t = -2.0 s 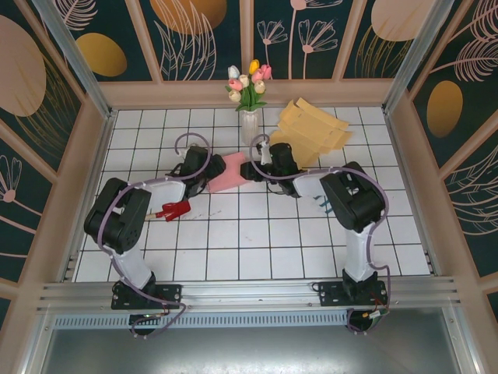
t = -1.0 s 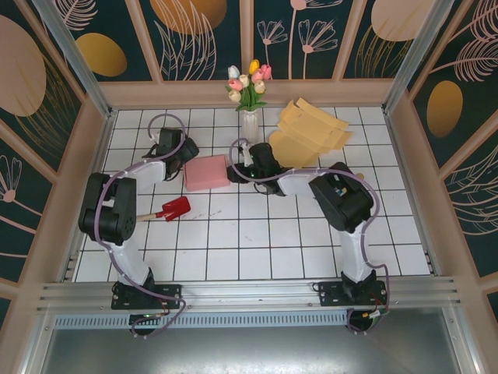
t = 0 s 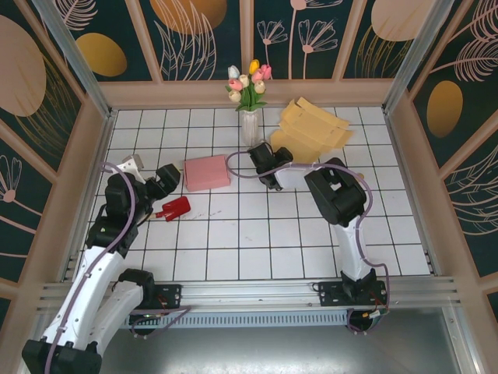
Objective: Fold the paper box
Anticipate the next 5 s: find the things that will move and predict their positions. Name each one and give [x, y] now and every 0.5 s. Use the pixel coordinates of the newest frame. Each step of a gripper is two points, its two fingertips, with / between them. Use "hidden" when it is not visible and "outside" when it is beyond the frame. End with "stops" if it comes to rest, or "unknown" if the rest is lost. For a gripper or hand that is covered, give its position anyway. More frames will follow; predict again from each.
orange paper box blank: [307, 136] [291, 138] [276, 187] [273, 203] [272, 208] [271, 211] [270, 209] [269, 206] [260, 211] [256, 215] [256, 214]
robot's left gripper: [155, 178]/[174, 168] [157, 186]/[176, 175] [154, 187]/[173, 176] [162, 191]/[180, 181] [204, 202]/[225, 198] [221, 191]/[242, 187] [230, 190]/[240, 189] [234, 179]/[234, 179] [219, 193]/[219, 194] [215, 192]/[215, 193] [214, 191]/[215, 192]
robot's right gripper: [279, 161]/[286, 153] [289, 154]/[289, 154] [268, 218]/[268, 218] [268, 232]/[268, 212] [288, 178]/[315, 170] [290, 196]/[313, 193] [284, 198]/[307, 193] [258, 174]/[280, 157] [273, 181]/[279, 159] [276, 183]/[277, 169] [281, 183]/[281, 183]

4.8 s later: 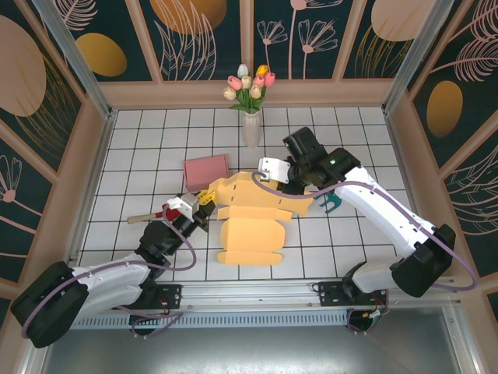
orange paper box blank: [254, 215] [259, 212] [265, 214] [269, 217] [270, 219] [271, 221] [272, 223] [266, 221] [266, 220] [266, 218] [269, 224]
robot's left gripper: [214, 192]/[215, 192] [199, 176]/[209, 179] [232, 195]/[235, 195] [254, 201]/[255, 201] [240, 192]/[241, 192] [232, 181]/[233, 181] [248, 190]/[249, 190] [237, 197]/[239, 197] [222, 203]/[223, 203] [242, 206]/[243, 206] [218, 204]/[220, 204]
robot's right gripper: [279, 184]/[280, 175] [285, 180]/[285, 180] [288, 182]/[288, 182] [292, 186]/[292, 186] [294, 190]/[294, 190] [293, 191]/[293, 191] stops

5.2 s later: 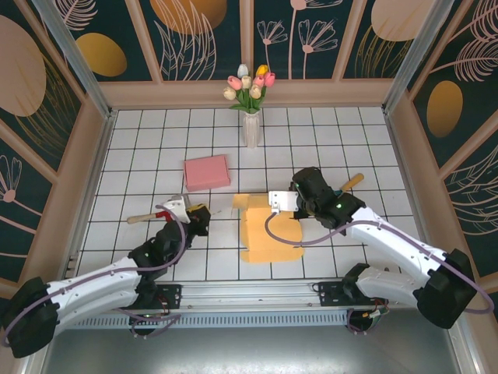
robot's left gripper: [203, 205]/[207, 205] [188, 208]/[202, 207] [203, 210]/[219, 214] [220, 211]/[234, 218] [233, 213]/[243, 221] [243, 212]/[252, 218] [243, 211]/[253, 216] [245, 207]/[253, 211] [246, 204]/[248, 204] [245, 204]/[247, 205] [235, 205]/[243, 205]
robot's right gripper: [291, 193]/[291, 193] [292, 191]/[292, 191] [292, 197]/[292, 196] [287, 197]/[287, 196] [286, 196]/[286, 195] [286, 195]/[286, 194] [283, 197]/[283, 197] [282, 199]/[282, 199] [283, 198]/[283, 198] [281, 197]/[281, 197] [277, 199]/[277, 199]

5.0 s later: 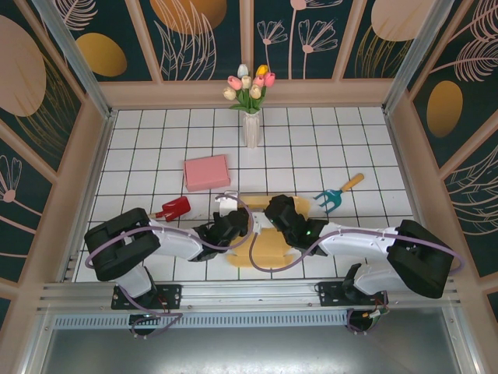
robot's left gripper: [235, 205]/[243, 205] [236, 206]/[244, 206] [227, 215]/[241, 218] [239, 214]/[244, 216] [239, 211]/[241, 212] [235, 217]/[245, 220] [237, 224]/[241, 225] [231, 219]/[233, 219] [230, 213]/[241, 214] [223, 212]/[234, 214] [223, 207]/[231, 209]

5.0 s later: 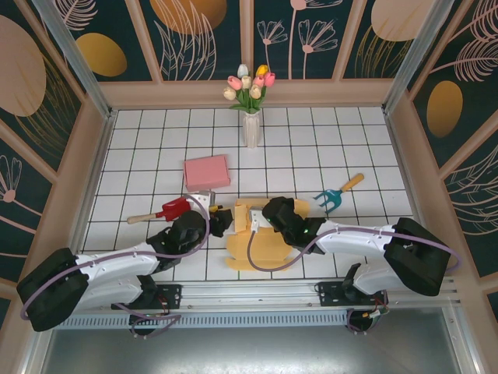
orange paper box blank: [265, 233] [268, 235] [271, 238] [279, 224] [279, 230] [278, 231] [275, 230] stops
robot's left gripper: [222, 207]/[231, 209] [214, 215]/[231, 226] [218, 202]/[235, 224] [231, 207]/[245, 233] [235, 209]/[247, 236] [241, 209]/[251, 232] [247, 211]/[254, 226] [247, 208]/[253, 218] [246, 206]/[253, 216] [243, 207]/[249, 214] [224, 205]/[237, 215]
robot's right gripper: [277, 200]/[277, 200] [277, 204]/[277, 203] [273, 201]/[273, 201] [276, 186]/[276, 185] [273, 194]/[273, 194] stops

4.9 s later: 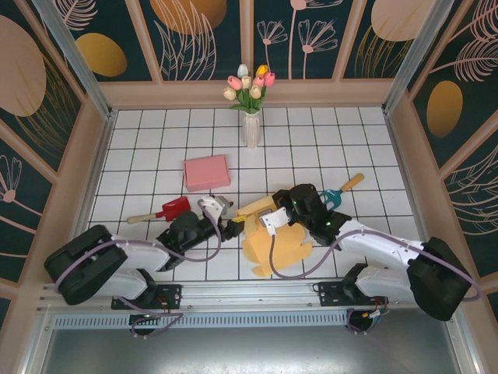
orange paper box blank: [276, 231] [268, 227] [268, 229] [265, 232] [261, 232] [260, 232] [257, 231] [252, 233] [253, 237] stops
robot's left gripper: [233, 203]/[246, 216] [211, 207]/[224, 213] [231, 215]/[243, 223] [235, 210]/[245, 215] [237, 206]/[241, 208] [239, 204]/[239, 204] [234, 202]/[235, 202] [231, 204]/[232, 204] [235, 208]/[236, 209] stops
robot's right gripper: [274, 196]/[274, 196] [276, 190]/[276, 190] [277, 195]/[277, 195] [275, 199]/[275, 199] [278, 201]/[278, 201] [280, 202]/[280, 201] [274, 211]/[277, 204] [283, 196]/[293, 190] [261, 199]/[270, 195] [243, 200]/[251, 195] [239, 201]/[246, 195]

